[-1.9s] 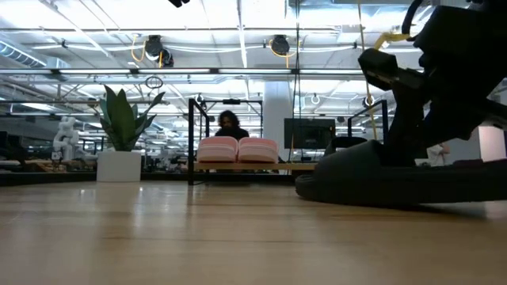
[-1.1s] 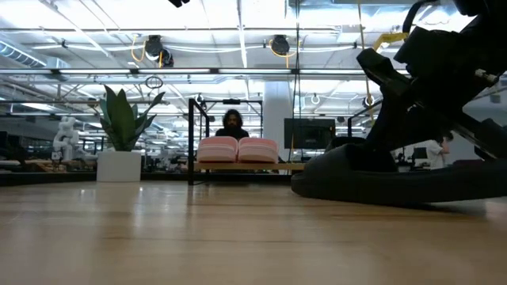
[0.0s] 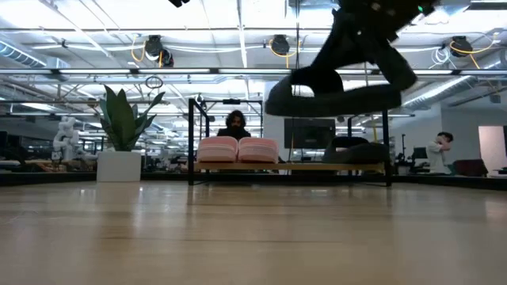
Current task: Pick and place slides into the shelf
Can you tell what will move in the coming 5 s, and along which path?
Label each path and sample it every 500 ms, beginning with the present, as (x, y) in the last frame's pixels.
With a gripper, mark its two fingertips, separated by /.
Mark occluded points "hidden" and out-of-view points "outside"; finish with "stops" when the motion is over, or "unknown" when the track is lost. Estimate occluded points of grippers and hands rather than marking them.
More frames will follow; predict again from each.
black slide sandal: (333, 94) (302, 73) (301, 96) (304, 116) (306, 131) (308, 138) (309, 145) (311, 150) stops
robot's left gripper: (181, 8)/(188, 4) (182, 8)/(189, 4) (184, 13)/(190, 11) (184, 18)/(191, 17) (184, 19)/(191, 18) (188, 17)/(194, 16) (190, 16)/(197, 15) stops
robot's right gripper: (319, 65)/(319, 65) (304, 53)/(304, 53) (304, 78)/(304, 78) (307, 99)/(307, 99) (307, 109)/(307, 109) (303, 119)/(303, 119) (307, 122)/(307, 122) (313, 133)/(313, 133) (311, 135)/(311, 133) (311, 137)/(311, 130) (310, 115)/(310, 103)

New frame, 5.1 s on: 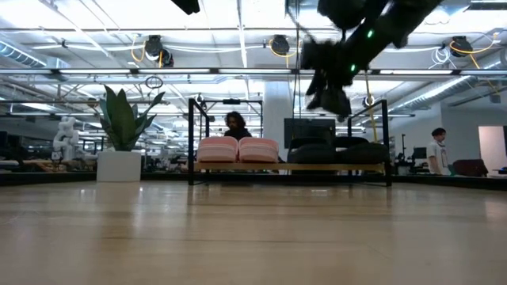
robot's left gripper: (192, 15)/(198, 14) outside outside outside outside outside (133, 17)/outside (131, 37)/(122, 21) (135, 60)/(127, 47) (128, 82)/(121, 70) (126, 89)/(119, 79)
robot's right gripper: (311, 103)/(311, 92) (358, 1)/outside outside outside (367, 10)/(372, 21) (366, 35)/(370, 45) (379, 38)/(384, 47) (371, 75)/(372, 85) (373, 84)/(374, 92) (370, 90)/(371, 98) (369, 89)/(370, 97)

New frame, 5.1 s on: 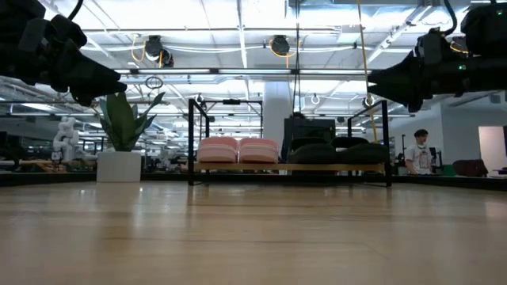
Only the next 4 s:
robot's right gripper: (369, 78)/(369, 87) (374, 99)/(373, 108) (380, 103)/(377, 111) stops

